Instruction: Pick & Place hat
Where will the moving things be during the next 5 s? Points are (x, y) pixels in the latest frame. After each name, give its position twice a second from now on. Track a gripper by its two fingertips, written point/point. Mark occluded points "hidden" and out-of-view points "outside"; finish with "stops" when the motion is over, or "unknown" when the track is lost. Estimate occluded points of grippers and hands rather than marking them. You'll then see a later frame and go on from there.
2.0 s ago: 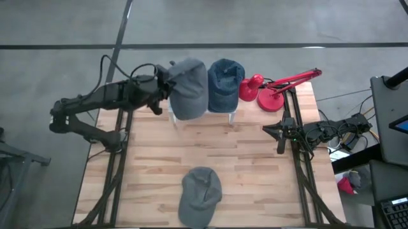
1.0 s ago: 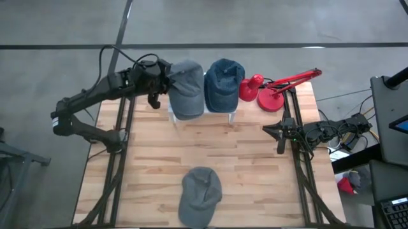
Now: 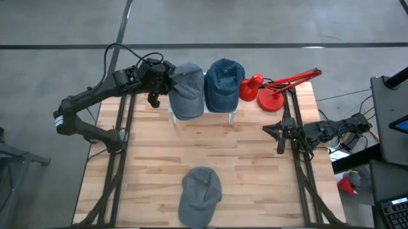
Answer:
robot's left gripper: (174, 83)/(174, 82) (173, 84)/(175, 80) (170, 82)/(173, 76) (166, 81)/(170, 75) (163, 81)/(167, 75) (161, 84)/(165, 79) (176, 123)/(181, 120) (187, 162)/(194, 161) (190, 182)/(197, 182) (187, 188)/(194, 189) (184, 183)/(191, 184)

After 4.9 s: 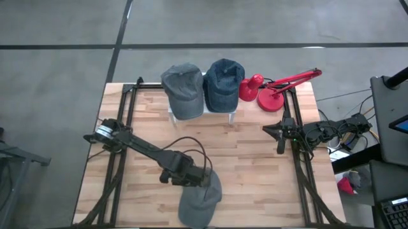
gray baseball cap: (200, 197) (200, 197) (200, 197) (205, 198) (211, 182) (215, 155) (209, 128) (195, 109) (189, 102) (189, 95) (189, 86)
robot's left gripper: (184, 184)/(192, 184) (184, 184)/(192, 184) (187, 186)/(193, 186) (196, 187)/(196, 187) (208, 179)/(208, 179) (208, 149)/(208, 149) (196, 123)/(196, 123) (174, 103)/(174, 103) (172, 95)/(172, 95) (179, 87)/(179, 87) (182, 71)/(182, 71)

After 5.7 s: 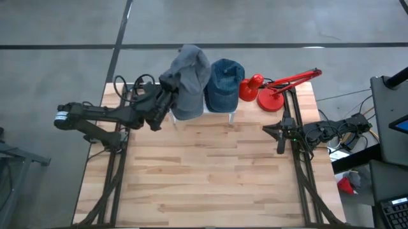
gray baseball cap: (189, 73) (187, 75) (186, 74) (186, 74) (186, 78) (184, 82) (184, 83) (184, 85) stops
robot's left gripper: (176, 72)/(176, 72) (175, 75)/(175, 75) (174, 75)/(174, 75) (176, 73)/(176, 73) (174, 76)/(174, 76) (173, 82)/(173, 82) (173, 80)/(173, 80) (173, 83)/(173, 82) (167, 80)/(166, 77) (162, 78)/(161, 75) (160, 75)/(161, 73)

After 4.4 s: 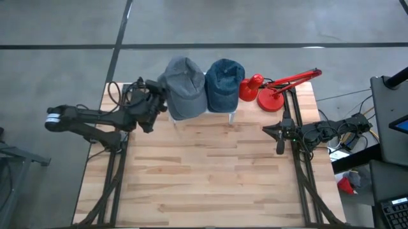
robot's left gripper: (163, 79)/(162, 76) (158, 75)/(159, 73) (161, 70)/(164, 69) (160, 70)/(164, 71) (162, 73)/(166, 74) (165, 70)/(169, 71) (181, 96)/(184, 98) (184, 113)/(186, 117) (177, 124)/(177, 128) (165, 129)/(165, 132) (161, 130)/(161, 134)

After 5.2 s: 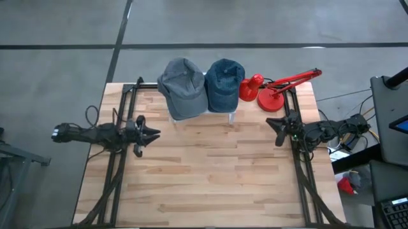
robot's right gripper: (266, 120)/(266, 119) (263, 126)/(263, 125) (260, 137)/(260, 135) stops

